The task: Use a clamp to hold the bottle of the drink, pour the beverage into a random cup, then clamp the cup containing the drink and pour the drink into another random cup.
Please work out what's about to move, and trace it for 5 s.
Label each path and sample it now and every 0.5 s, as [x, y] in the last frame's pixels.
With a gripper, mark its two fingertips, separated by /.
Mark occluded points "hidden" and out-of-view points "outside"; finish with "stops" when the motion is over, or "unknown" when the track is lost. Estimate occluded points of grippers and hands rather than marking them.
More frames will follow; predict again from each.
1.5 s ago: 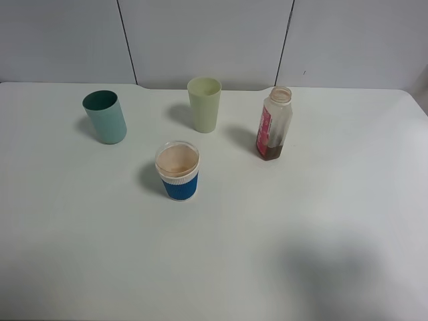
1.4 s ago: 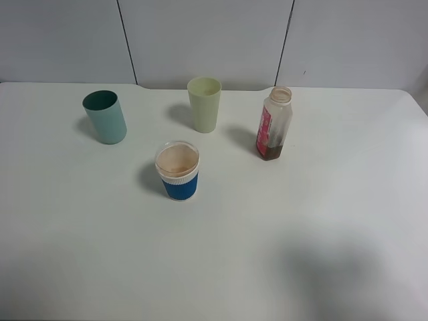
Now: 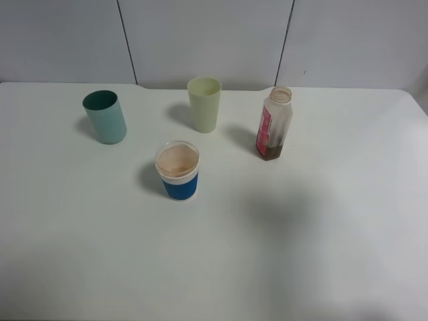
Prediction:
black robot gripper: outside outside outside [323, 121]/[329, 116] [311, 134]/[318, 129] [294, 143]/[301, 137] [275, 147]/[283, 141] [262, 146]/[277, 138] [243, 154]/[276, 138] [250, 139]/[288, 128] [254, 128]/[290, 120]

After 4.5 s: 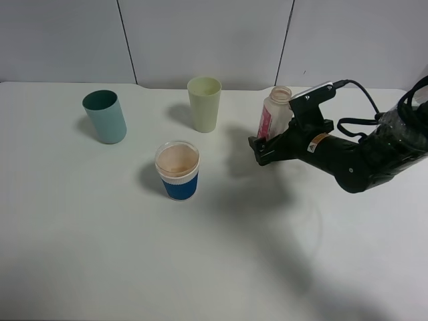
clear drink bottle with pink label: [274, 124] [274, 124] [274, 123] [274, 122] [273, 122] [274, 108] [276, 89] [259, 63] [233, 61] [224, 94] [226, 102]
black robot gripper: [249, 139]/[288, 128] [254, 128]/[290, 121] [257, 124]/[289, 118] [261, 121]/[287, 116] [259, 122]/[285, 117] [260, 109]/[287, 103] [260, 91]/[288, 85] [243, 69]/[270, 57] [219, 72]/[243, 55] [214, 106]/[232, 81] [218, 115]/[231, 88]

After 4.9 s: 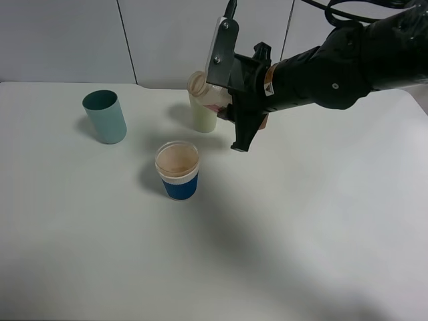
clear drink bottle with pink label: [227, 102] [224, 103] [221, 104] [219, 106] [217, 110] [218, 114] [218, 113] [212, 110] [203, 106] stops
black robot gripper: [218, 115]/[231, 88] [217, 117]/[227, 89] [217, 118]/[223, 90] [216, 121]/[218, 92] [216, 125]/[215, 95] [217, 130]/[214, 100] [218, 130]/[213, 100] [213, 127]/[206, 96] [205, 122]/[197, 93] stops

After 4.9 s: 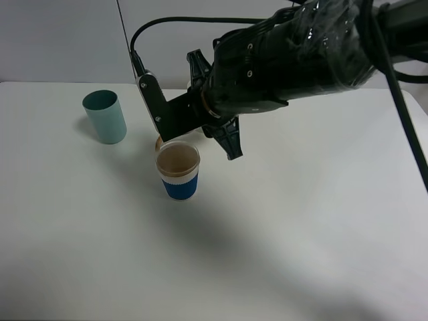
clear drink bottle with pink label: [202, 105] [204, 104] [206, 104] [208, 103] [208, 101] [207, 99] [206, 98] [205, 97] [205, 94] [203, 92] [199, 92]
black robot gripper: [205, 122]/[194, 92] [207, 121]/[196, 92] [210, 120]/[198, 91] [213, 120]/[200, 91] [213, 118]/[199, 89] [213, 116]/[198, 88] [213, 115]/[197, 87] [212, 113]/[196, 85] [213, 110]/[195, 83] [212, 108]/[192, 82] [208, 107]/[188, 82]

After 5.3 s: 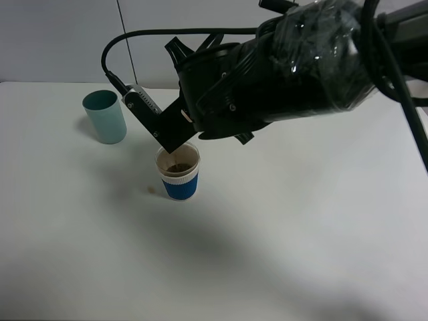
clear drink bottle with pink label: [197, 91] [198, 91] [196, 89] [194, 87] [190, 84] [187, 79] [186, 78] [192, 92] [210, 97] [225, 82] [224, 73]
black robot gripper: [208, 106]/[186, 82] [209, 105]/[185, 82] [209, 102]/[183, 82] [207, 99]/[180, 81] [204, 95]/[176, 78] [201, 90]/[172, 73] [200, 90]/[172, 72] [200, 107]/[183, 80] [209, 113]/[210, 81] [212, 93]/[230, 68] [208, 83]/[233, 62]

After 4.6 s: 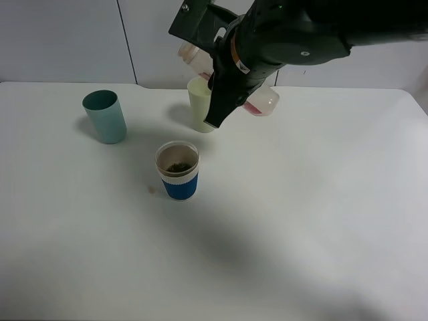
clear drink bottle with pink label: [229, 79] [223, 71] [230, 71] [265, 89] [300, 107] [302, 118] [302, 129] [299, 130] [295, 122] [289, 117] [286, 114]
black robot gripper: [212, 87]/[234, 65] [207, 81]/[232, 60] [214, 83]/[242, 64] [248, 99]/[278, 85] [282, 116]/[313, 105] [285, 125]/[316, 116] [285, 134]/[315, 126] [284, 132]/[312, 126] [280, 122]/[308, 118] [275, 116]/[302, 113] [269, 116]/[301, 112]

